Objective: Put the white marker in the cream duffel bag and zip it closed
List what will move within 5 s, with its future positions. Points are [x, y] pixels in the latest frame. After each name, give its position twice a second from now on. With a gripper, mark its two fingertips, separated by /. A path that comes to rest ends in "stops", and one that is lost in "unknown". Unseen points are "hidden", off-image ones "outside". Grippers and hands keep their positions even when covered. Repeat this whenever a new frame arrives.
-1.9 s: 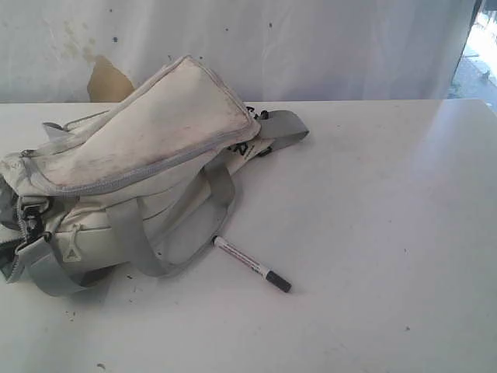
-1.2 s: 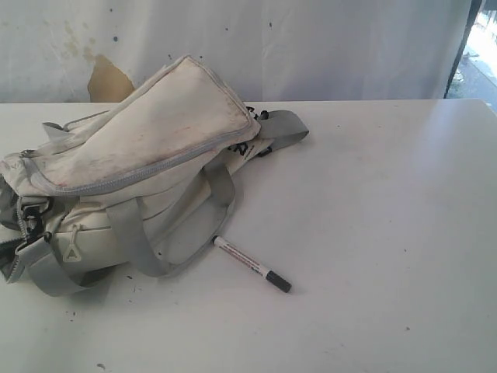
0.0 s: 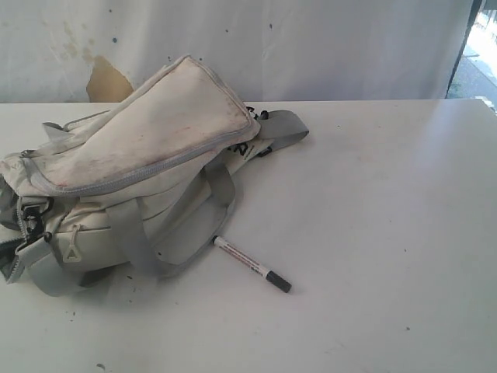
cream duffel bag: [130, 177] [130, 177] [130, 177] [130, 177] [130, 177] [130, 177] [125, 173] [114, 169] [104, 182] [107, 197] [109, 204]
robot's left gripper: outside outside outside outside outside/[20, 145] [5, 183]/[34, 149] [11, 175]/[33, 149] outside outside outside outside
robot's right gripper: outside outside [417, 146]/[462, 152] [343, 181]/[383, 188] [252, 154]/[284, 174] [169, 148]/[199, 168] [179, 159]/[203, 179] [183, 128]/[184, 129] [198, 115]/[200, 116] [196, 140]/[201, 141] [198, 133]/[229, 133]

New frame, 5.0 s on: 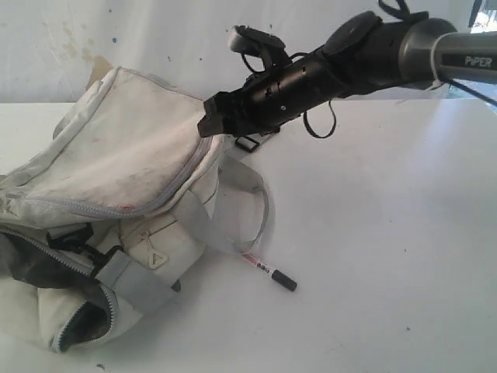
cream duffel bag: [109, 204] [109, 204] [110, 206] [111, 206] [112, 207] [113, 207] [113, 207] [110, 208] [112, 218] [113, 223] [113, 224]
robot's left gripper: outside outside outside/[18, 182] [3, 226]/[28, 196] outside/[18, 194] [21, 227]/[34, 205] [32, 180]/[33, 180] [12, 150]/[13, 150] [10, 197]/[11, 197] [8, 220]/[25, 208] outside/[17, 219]
robot's right gripper: [198, 133]/[229, 133] [210, 161]/[239, 163] [236, 198]/[253, 196] [236, 198]/[254, 197] [236, 198]/[254, 196] [235, 192]/[252, 190] stops

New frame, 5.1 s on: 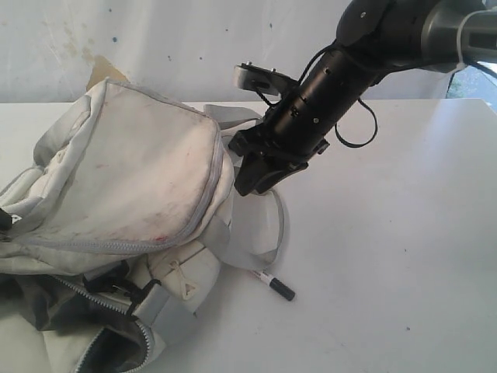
cream duffel bag: [113, 224] [113, 224] [113, 224] [113, 222] [113, 219] [116, 224] [118, 224] [118, 224] [119, 223] [123, 222] [126, 220]
white marker with black cap: [259, 273] [259, 273] [259, 273] [258, 273] [257, 273] [269, 267] [267, 270] [266, 270] [266, 270] [269, 268] [280, 261]
robot's left gripper: outside/[12, 225] outside/[19, 210] outside/[16, 225] [14, 227]/[16, 226] [8, 137]/[9, 136] [61, 170]/[65, 178] outside/[42, 182] [20, 219]/[62, 204] [49, 231]/[61, 226] [66, 208]/[67, 207] [59, 178]/[59, 178]
robot's right gripper: [236, 193]/[254, 191] [236, 192]/[254, 190] [236, 190]/[253, 188] [236, 190]/[253, 188] [236, 185]/[253, 183] [236, 183]/[253, 180] [206, 175]/[219, 171] [179, 192]/[192, 186] [179, 192]/[192, 186] [179, 193]/[192, 185] [137, 178]/[147, 162]

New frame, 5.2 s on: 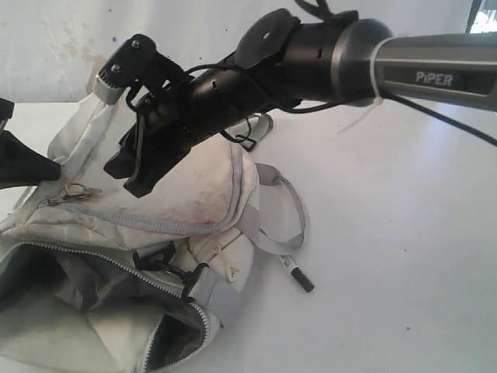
robot's left gripper: [60, 177]/[61, 176] [60, 177]/[61, 176] [60, 177]/[61, 176] [58, 180]/[58, 179] [53, 188]/[53, 187] [40, 203]/[41, 202] [40, 204]/[41, 203] [36, 203]/[37, 203] [24, 192]/[46, 179] outside/[21, 150] [55, 176]/[78, 217]
robot's right gripper: [110, 173]/[124, 149] [87, 204]/[101, 172] [77, 233]/[89, 200] [93, 234]/[102, 213] [141, 222]/[145, 217] [217, 212]/[220, 208] [256, 202]/[259, 197] [222, 240]/[226, 236] stops

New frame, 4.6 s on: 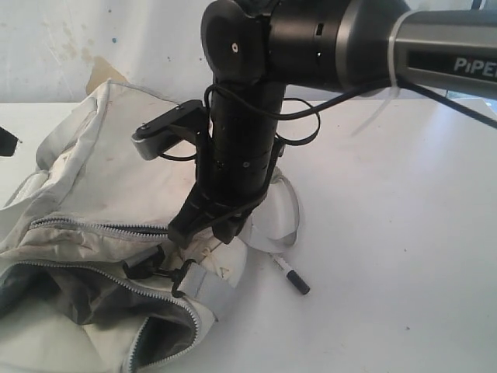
robot's left gripper: outside/[19, 150] [67, 182]/[87, 226] [92, 189]/[124, 227] [98, 212]/[134, 252] [117, 234]/[125, 245] [99, 230]/[101, 232] [98, 229]/[99, 230] [86, 226]/[88, 227] [81, 230]/[83, 231] [81, 226]/[82, 228] [76, 202]/[104, 225]
robot's right gripper: [222, 240]/[225, 237] [222, 240]/[226, 236] [223, 240]/[226, 236] [219, 242]/[223, 238] [219, 242]/[223, 238] [248, 220]/[252, 216] [260, 151]/[264, 149] [269, 135]/[272, 133] [275, 129]/[278, 127] [271, 128]/[289, 119] [278, 140]/[309, 131]

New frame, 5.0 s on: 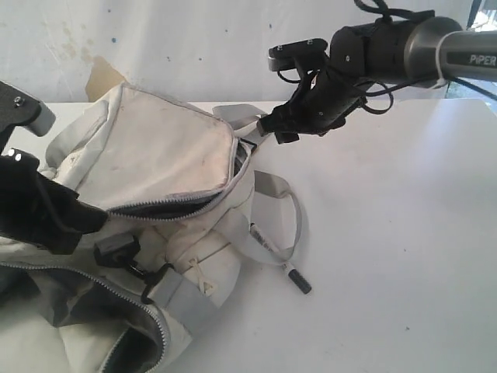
cream duffel bag: [126, 224] [126, 225] [126, 225] [126, 225] [126, 225] [123, 219] [118, 213] stops
white marker with black cap: [280, 258] [277, 260] [277, 260] [277, 260] [277, 260] [276, 262] [262, 270] [264, 269] [266, 269] [264, 270] [266, 276]
robot's left gripper: [76, 202]/[104, 225] [88, 189]/[127, 216] [102, 159]/[139, 189] [157, 209]/[190, 249] [165, 200]/[166, 201] [98, 109]/[99, 109] [14, 89]/[14, 89] stops
robot's right gripper: [278, 140]/[309, 131] [319, 183]/[330, 179] [327, 234]/[332, 233] [328, 241]/[333, 239] [328, 243]/[334, 242] [327, 240]/[332, 239] [326, 237]/[331, 236] [283, 244]/[307, 236] [277, 282]/[299, 265] [259, 290]/[280, 272] [269, 293]/[277, 286]

